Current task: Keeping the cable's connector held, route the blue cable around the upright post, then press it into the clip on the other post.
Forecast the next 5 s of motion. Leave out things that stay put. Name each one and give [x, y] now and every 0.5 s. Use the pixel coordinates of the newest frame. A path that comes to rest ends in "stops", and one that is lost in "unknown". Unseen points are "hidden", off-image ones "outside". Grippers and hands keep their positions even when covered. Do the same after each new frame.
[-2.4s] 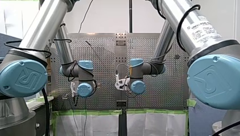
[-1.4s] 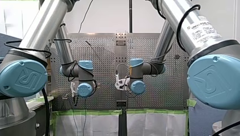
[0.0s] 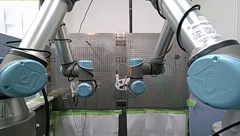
blue cable: [86, 110] [86, 110] [86, 110] [86, 110] [86, 110] [86, 110] [86, 110] [84, 111] [84, 111] [84, 108] [84, 103]
robot's right gripper: [129, 80] [129, 80] [129, 80] [129, 80] [129, 80] [129, 80] [128, 81] [128, 94] [131, 91] [132, 89] [129, 82]

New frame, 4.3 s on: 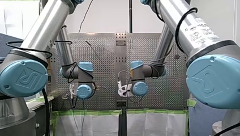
blue cable: [84, 110] [84, 105] [83, 100] [82, 94] [79, 86] [74, 78] [73, 72] [72, 68] [69, 66] [64, 69] [65, 73]
robot's left gripper: [93, 85] [92, 84] [91, 76] [86, 64] [85, 50] [82, 38] [80, 26] [80, 24] [78, 27] [75, 35] [80, 44]
robot's right gripper: [132, 89] [131, 87] [126, 73] [124, 56] [122, 52] [117, 50] [115, 37] [116, 30] [116, 27] [115, 31] [115, 37]

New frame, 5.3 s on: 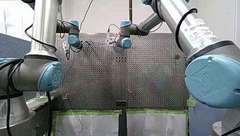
blue cable: [67, 74] [72, 77] [83, 83] [87, 86] [86, 83] [88, 82] [88, 83] [87, 83] [89, 82] stops
robot's left gripper: [81, 45] [83, 50] [83, 54] stops
robot's right gripper: [115, 41] [114, 50] [115, 61] [116, 68] [118, 78] [119, 88] [121, 98] [124, 107] [127, 112] [130, 116] [133, 119]

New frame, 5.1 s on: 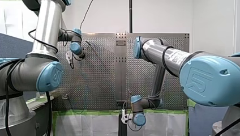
robot's left gripper: [84, 55] [83, 55] [83, 55] [82, 55] [82, 55] [82, 55] [81, 56] [80, 57] [81, 60] [80, 60] [79, 58]
robot's right gripper: [133, 118] [136, 112] [138, 107] [141, 102] [143, 92] [145, 96] [145, 99] stops

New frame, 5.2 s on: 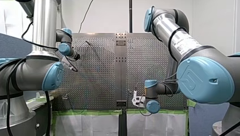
blue cable: [88, 80] [88, 80] [88, 79] [88, 78] [88, 77] stops
robot's left gripper: [78, 57] [80, 54] [81, 50] [83, 48] [82, 43] [82, 37] [83, 33] [85, 32] [84, 35] [84, 37] [83, 34]

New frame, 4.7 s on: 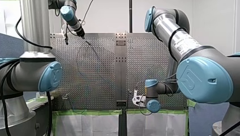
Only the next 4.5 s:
robot's left gripper: [84, 35] [83, 34] [84, 34] [85, 36] [84, 38] [82, 38] [85, 37] [92, 35] [100, 41] [101, 46]

